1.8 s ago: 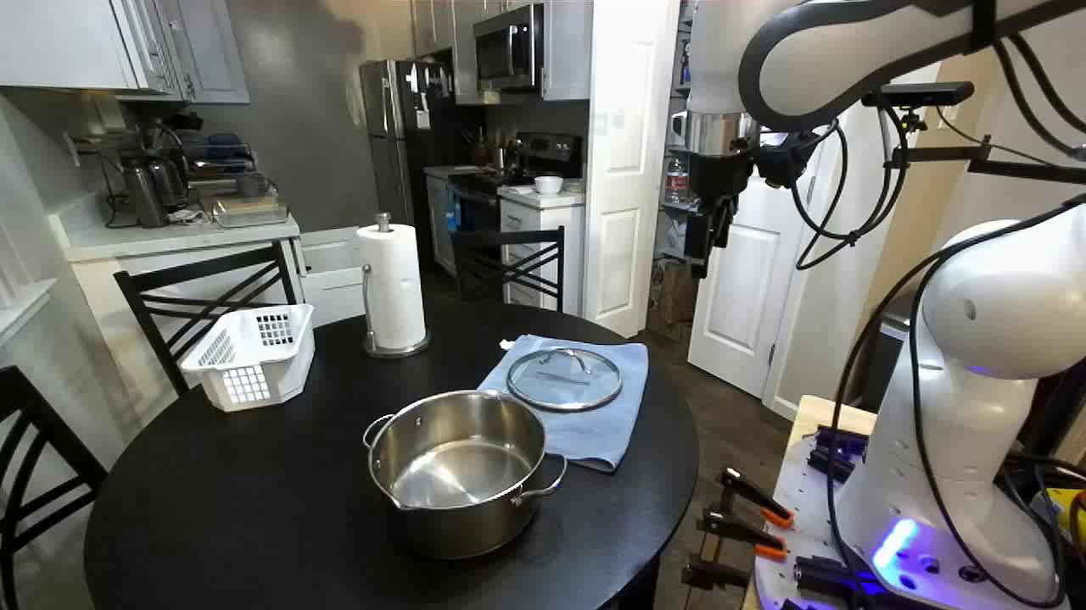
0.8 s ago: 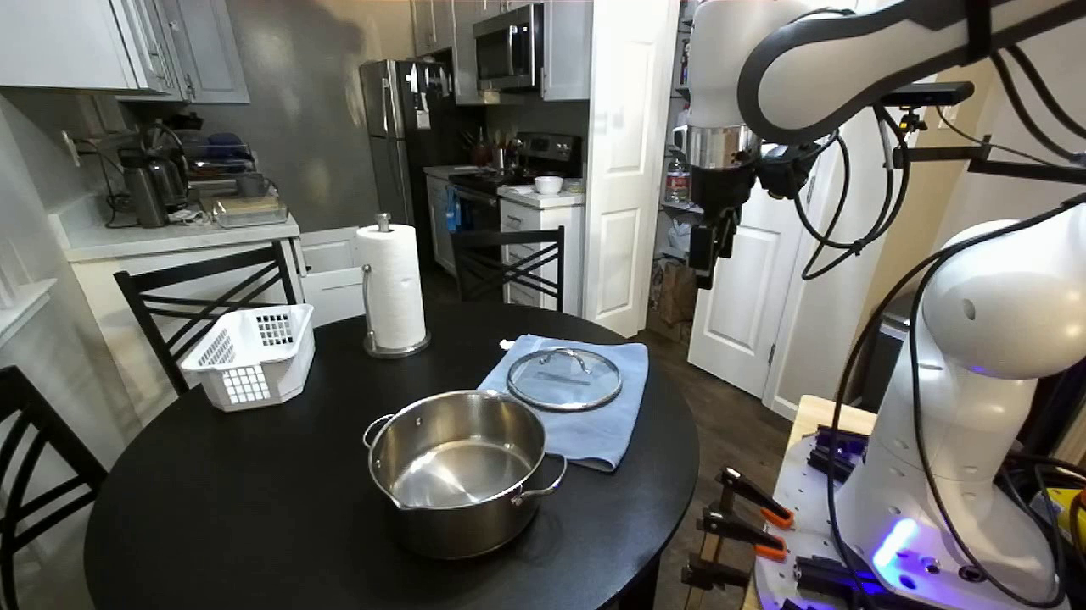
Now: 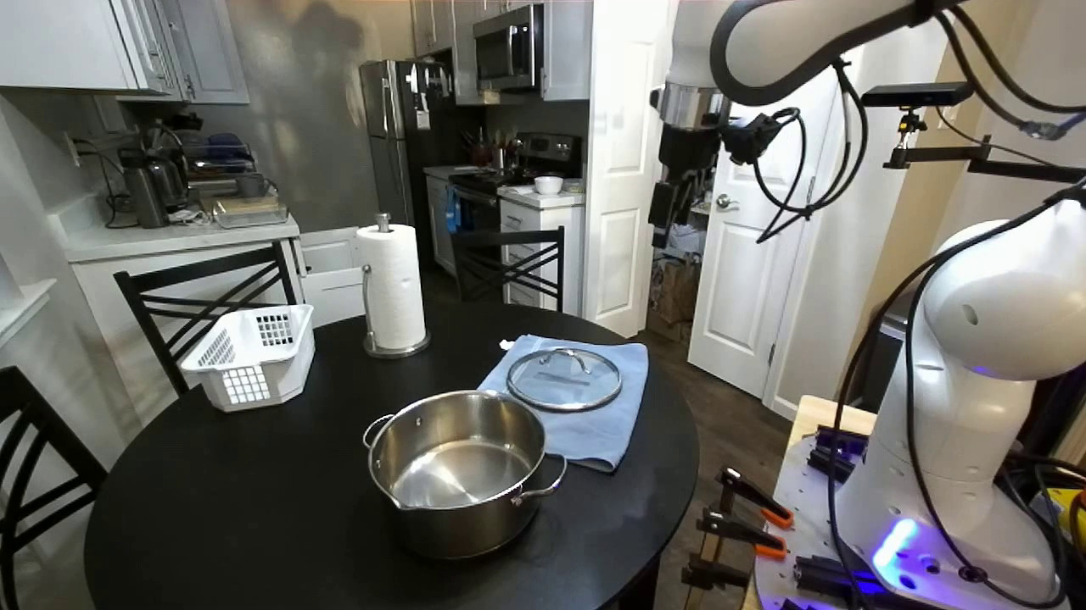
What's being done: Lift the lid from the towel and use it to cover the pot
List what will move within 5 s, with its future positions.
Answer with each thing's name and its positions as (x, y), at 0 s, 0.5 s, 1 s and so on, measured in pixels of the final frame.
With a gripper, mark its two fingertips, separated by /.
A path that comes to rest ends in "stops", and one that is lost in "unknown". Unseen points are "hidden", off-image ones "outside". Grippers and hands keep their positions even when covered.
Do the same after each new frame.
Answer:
gripper: (680, 223)/(659, 245) (605, 210)/(589, 230) (581, 238)/(571, 257) (578, 235)/(568, 255) (578, 235)/(568, 255) (578, 235)/(568, 255) (577, 237)/(568, 256) (574, 270)/(577, 288) (572, 287)/(579, 303) (562, 294)/(567, 312) (560, 318)/(555, 336)

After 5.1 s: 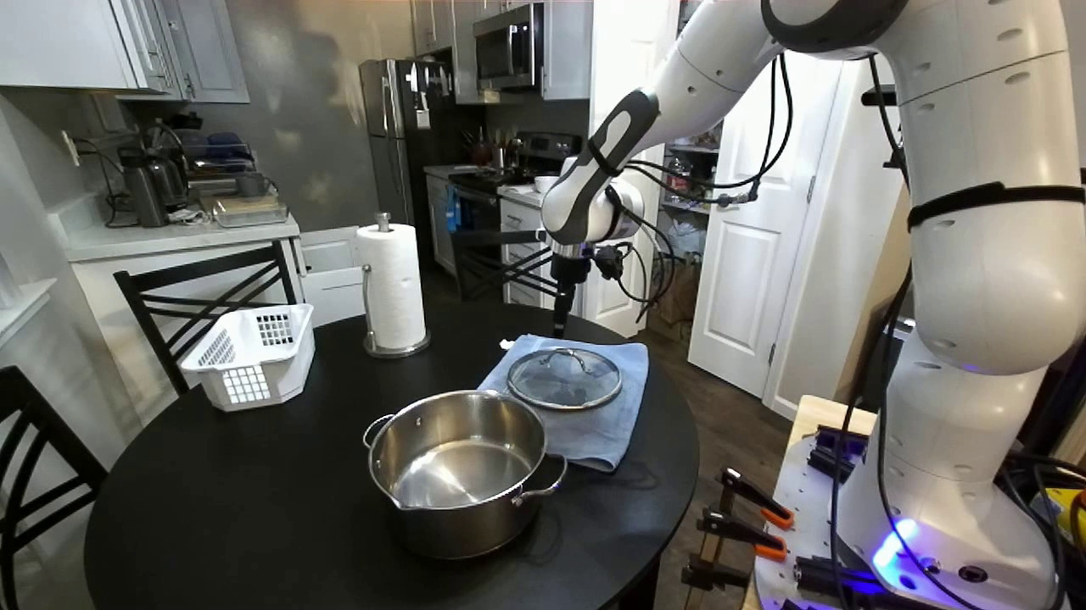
glass pot lid: (563, 376) (563, 376) (563, 376) (563, 376) (563, 375) (559, 362) (556, 350) (549, 347) (535, 361) (518, 387) (489, 421)
gripper: (563, 320)/(558, 337) (578, 332)/(571, 349) (573, 345)/(567, 363) (569, 353)/(566, 366) (564, 360)/(563, 363) (560, 346)/(559, 348) (561, 328)/(561, 330) (549, 320)/(550, 323) (537, 325)/(538, 328) (515, 362)/(517, 365) (489, 401)/(491, 404)

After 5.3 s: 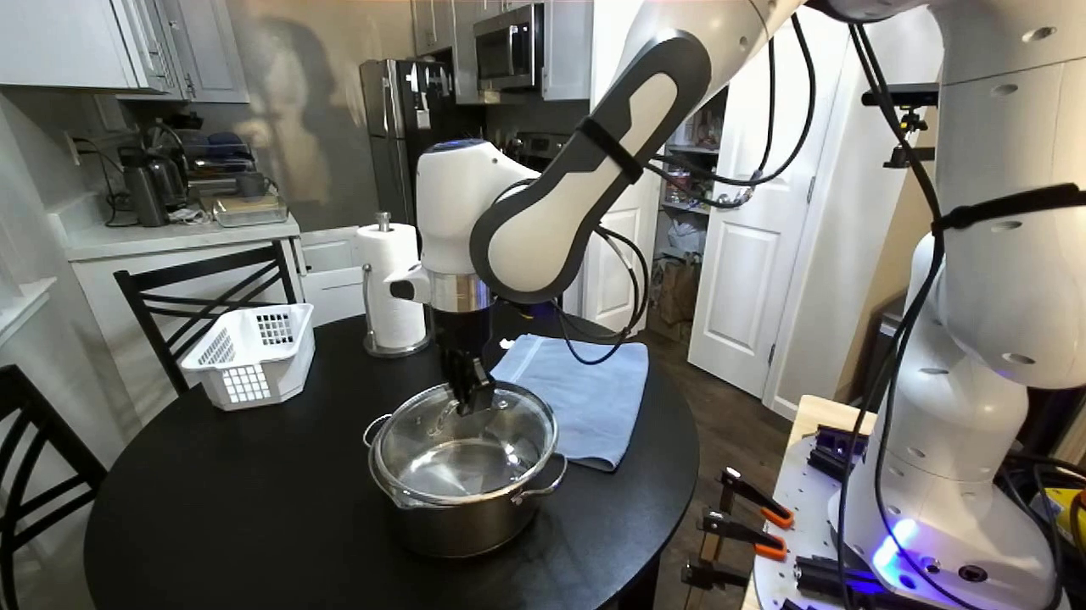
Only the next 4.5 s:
gripper: (466, 412)/(468, 416) (448, 406)/(451, 410) (465, 405)/(467, 408) (466, 406)/(468, 410) (460, 415)/(462, 418) (454, 413)/(457, 416) (460, 417)/(462, 420) (452, 404)/(462, 416) (443, 380)/(464, 406) (442, 361)/(467, 391)

